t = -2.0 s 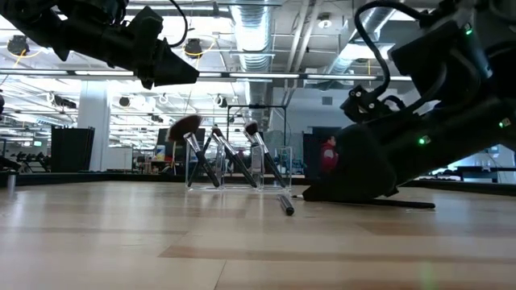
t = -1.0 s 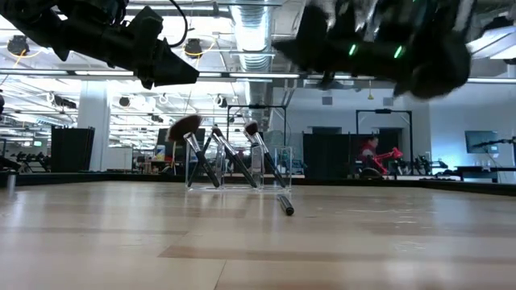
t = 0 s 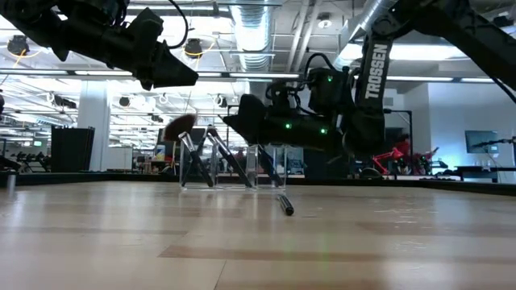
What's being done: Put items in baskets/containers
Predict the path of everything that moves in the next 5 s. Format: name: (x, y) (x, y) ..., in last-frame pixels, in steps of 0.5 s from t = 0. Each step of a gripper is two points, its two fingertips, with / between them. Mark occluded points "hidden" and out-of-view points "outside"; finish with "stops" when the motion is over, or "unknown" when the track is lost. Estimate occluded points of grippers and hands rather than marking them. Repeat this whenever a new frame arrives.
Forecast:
thick black makeup brush: (285, 205) (285, 205) (285, 205) (285, 205) (285, 205) (285, 205) (282, 204) (291, 186) (253, 128) (218, 128) (230, 158)
robot's left gripper: (194, 83)/(196, 79) (194, 83)/(196, 79) (194, 83)/(196, 79) (195, 83)/(196, 78) (184, 97)/(174, 88) (192, 97)/(184, 91) (192, 97)/(185, 91) (192, 98)/(185, 91) (192, 98)/(185, 91) (190, 104)/(183, 97) (181, 116)/(173, 110)
robot's right gripper: (223, 120)/(224, 120) (221, 117)/(223, 118) (207, 75)/(209, 78) (239, 80)/(245, 88) (279, 167)/(291, 173) (277, 175)/(289, 181) (267, 217)/(278, 218) (258, 208)/(260, 208) (234, 93)/(235, 93) (199, 110)/(200, 110) (203, 116)/(207, 116)

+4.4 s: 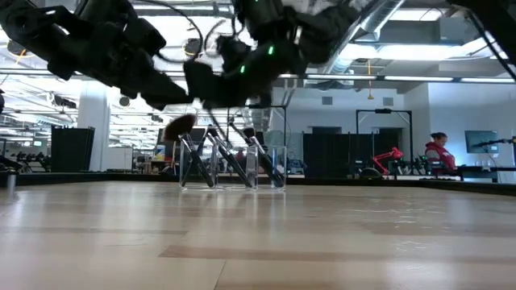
thick black makeup brush: (215, 122) (227, 152) (230, 158) stops
robot's left gripper: (192, 98)/(184, 91) (181, 116)/(173, 110) (182, 102)/(174, 95) (153, 47)/(145, 38) (142, 63)/(133, 54) (141, 60)/(132, 52) (141, 59)/(132, 51) stops
robot's right gripper: (203, 104)/(203, 104) (204, 116)/(207, 115) (207, 91)/(213, 90) (276, 13)/(278, 15) (348, 11)/(346, 16) (396, 32)/(393, 37) (417, 42)/(411, 47) (424, 57)/(418, 61) (426, 60)/(420, 65) stops

